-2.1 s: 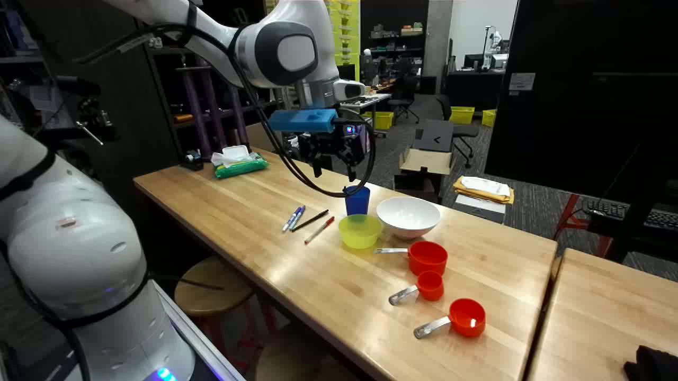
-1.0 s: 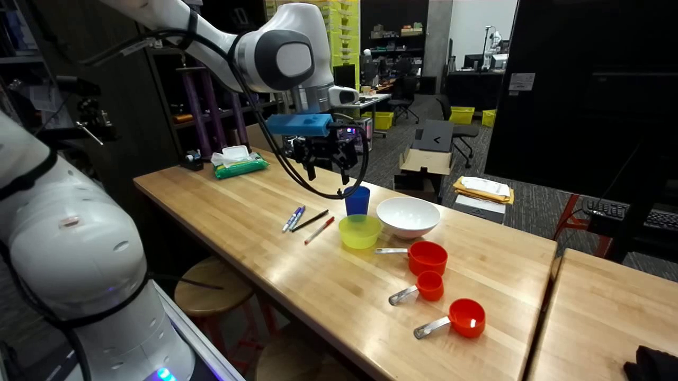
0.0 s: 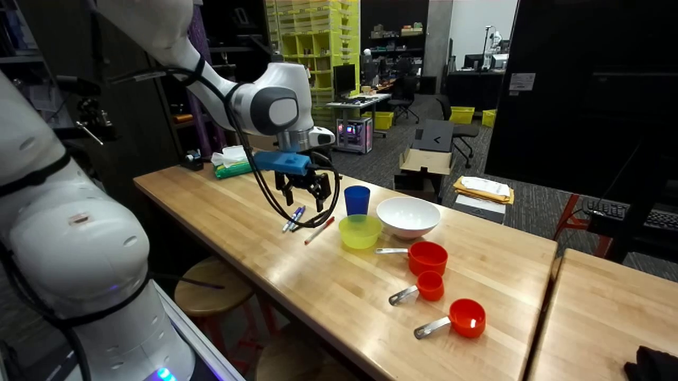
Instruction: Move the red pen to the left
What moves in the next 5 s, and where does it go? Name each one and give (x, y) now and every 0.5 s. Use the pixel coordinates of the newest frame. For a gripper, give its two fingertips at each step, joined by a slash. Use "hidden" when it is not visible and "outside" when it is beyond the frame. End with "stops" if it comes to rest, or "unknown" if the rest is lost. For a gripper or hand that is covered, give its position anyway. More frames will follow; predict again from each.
gripper: (320, 211)/(292, 205) (319, 216)/(294, 210) (321, 221)/(297, 214) (321, 221)/(297, 213) (319, 222)/(296, 214) (319, 222)/(296, 214) (323, 223)/(300, 215) (324, 230)/(302, 222) stops

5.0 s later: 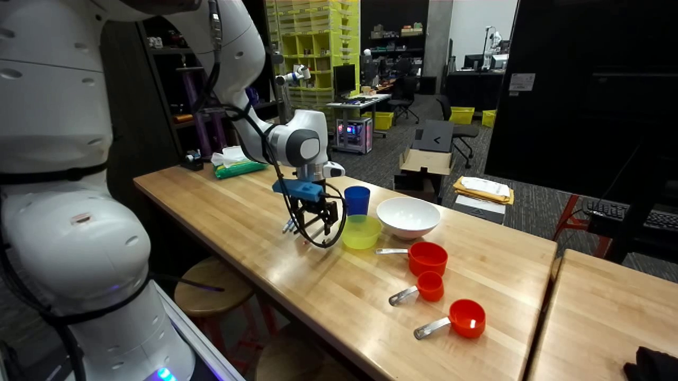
red pen: (319, 231) (319, 231) (319, 231) (319, 231) (318, 230) (317, 230) (316, 229) (314, 227) (311, 224) (299, 215) (291, 215)
gripper: (327, 233)/(303, 227) (326, 235)/(301, 228) (327, 234)/(302, 227) (330, 237)/(305, 230) (329, 238)/(308, 232) (319, 234)/(310, 232) (314, 233)/(312, 232) (314, 233)/(312, 232) (309, 228)/(307, 228) (299, 217)/(297, 217) (292, 219)/(289, 219)

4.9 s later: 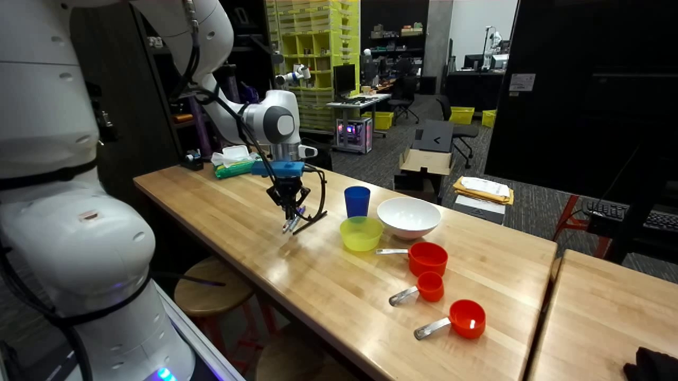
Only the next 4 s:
gripper: (292, 218)/(290, 218) (288, 220)/(286, 220) (283, 220)/(281, 220) (278, 220)/(276, 220) (277, 218)/(275, 218) (285, 219)/(276, 218) (301, 212)/(279, 209) (314, 208)/(290, 204) (323, 213)/(300, 207)

